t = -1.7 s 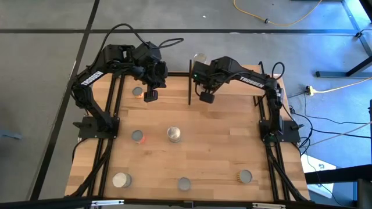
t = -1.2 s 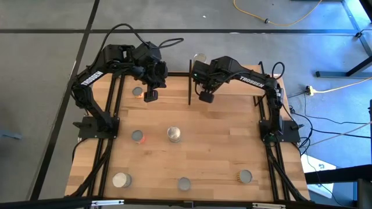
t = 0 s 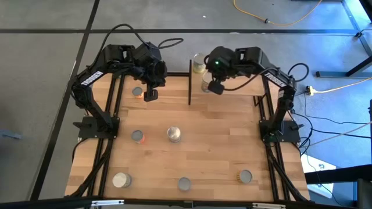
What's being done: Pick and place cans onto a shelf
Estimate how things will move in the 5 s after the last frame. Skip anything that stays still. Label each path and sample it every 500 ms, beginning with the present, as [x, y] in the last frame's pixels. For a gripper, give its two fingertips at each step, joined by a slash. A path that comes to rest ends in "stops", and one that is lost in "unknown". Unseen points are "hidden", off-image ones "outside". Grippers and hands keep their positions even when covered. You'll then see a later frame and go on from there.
can with blue and orange label: [208, 82] [208, 82] [208, 82] [208, 82] [203, 81] [199, 80] stops
robot's left gripper: [164, 86]/[164, 86] [162, 87]/[162, 87] [162, 87]/[162, 87] [162, 87]/[162, 87] [162, 87]/[162, 87] [162, 86]/[162, 86] [163, 94]/[163, 94] [160, 115]/[160, 115] [159, 119]/[159, 120] [167, 126]/[166, 129] [169, 136]/[168, 138]
robot's right gripper: [214, 73]/[214, 73] [216, 74]/[216, 74] [226, 88]/[226, 88] [219, 87]/[219, 87] [212, 82]/[212, 82] [210, 78]/[210, 78] [212, 77]/[212, 76] [217, 83]/[217, 83] [217, 90]/[217, 90] [218, 90]/[218, 90] [231, 100]/[231, 100]

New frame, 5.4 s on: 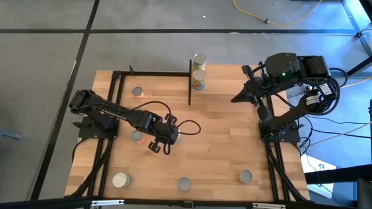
blue-labelled can with shiny lid: [174, 135] [174, 135] hidden hidden hidden [202, 129] [206, 124] hidden hidden hidden [201, 129]
robot's left gripper: [171, 135]/[170, 137] [171, 136]/[170, 138] [172, 138]/[171, 140] [175, 138]/[174, 139] [178, 135]/[178, 135] [195, 130]/[195, 130] [202, 133]/[202, 133] [200, 133]/[200, 133] [199, 134]/[199, 134] [201, 133]/[200, 135] [200, 126]/[199, 127]

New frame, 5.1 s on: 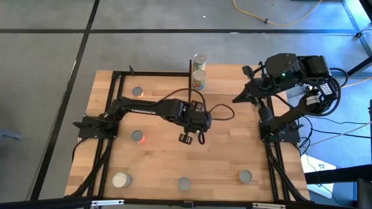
robot's left gripper: [197, 123]/[197, 125] [179, 116]/[179, 116] [150, 108]/[150, 108] [137, 115]/[137, 115] [135, 114]/[135, 114] [137, 112]/[137, 112] stops
robot's right gripper: [233, 103]/[233, 103] [233, 106]/[233, 106] [218, 120]/[217, 119] [208, 118]/[208, 115] [206, 121]/[206, 117] [202, 121]/[203, 118] [204, 121]/[205, 118] [203, 121]/[204, 118] [202, 124]/[203, 121] [199, 125]/[200, 124] [197, 123]/[197, 123]

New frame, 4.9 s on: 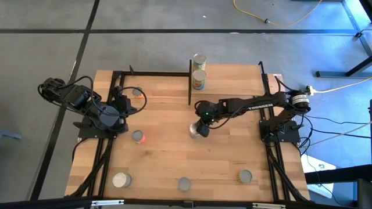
blue-labelled can with shiny lid: [196, 131] [199, 124] [203, 117] [213, 108] [215, 90] [214, 75] [213, 71] stops
robot's right gripper: [198, 123]/[198, 123] [195, 120]/[195, 120] [199, 115]/[199, 115] [219, 100]/[219, 100] [223, 82]/[223, 82] [221, 64]/[221, 64] [219, 63]/[219, 63] [217, 64]/[217, 64] [218, 63]/[219, 62] [216, 64]/[217, 63] [215, 77]/[215, 77]

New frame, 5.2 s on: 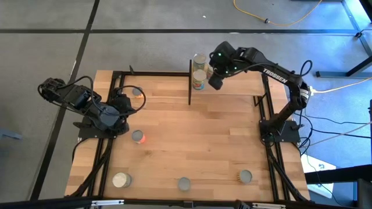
robot's left gripper: [137, 112]/[137, 112] [137, 111]/[137, 111] [137, 112]/[137, 112] [137, 112]/[137, 112] [137, 112]/[137, 112] [137, 112]/[137, 112] [137, 112]/[137, 112] [137, 112]/[137, 112] [137, 112]/[137, 112] [134, 115]/[134, 115] [131, 123]/[131, 123]
robot's right gripper: [212, 75]/[213, 75] [214, 73]/[214, 73] [215, 69]/[215, 69] [213, 72]/[213, 72] [215, 67]/[215, 67] [210, 73]/[210, 73] [211, 78]/[211, 78] [212, 75]/[212, 75] [211, 74]/[211, 74] [205, 85]/[205, 85] [206, 91]/[206, 91]

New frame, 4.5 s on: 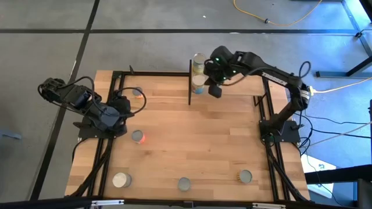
robot's left gripper: [134, 115]/[134, 115] [131, 123]/[131, 123] [126, 132]/[126, 134] [118, 151]/[118, 154] [120, 166]/[120, 169] [123, 170]/[123, 173] [123, 172]/[123, 174] [121, 173]/[121, 174] [117, 171]/[117, 173] [121, 171]/[121, 173] [121, 171]/[121, 173]
robot's right gripper: [205, 85]/[205, 85] [206, 91]/[206, 91] [205, 95]/[205, 95] [205, 98]/[205, 97] [205, 110]/[205, 110] stops

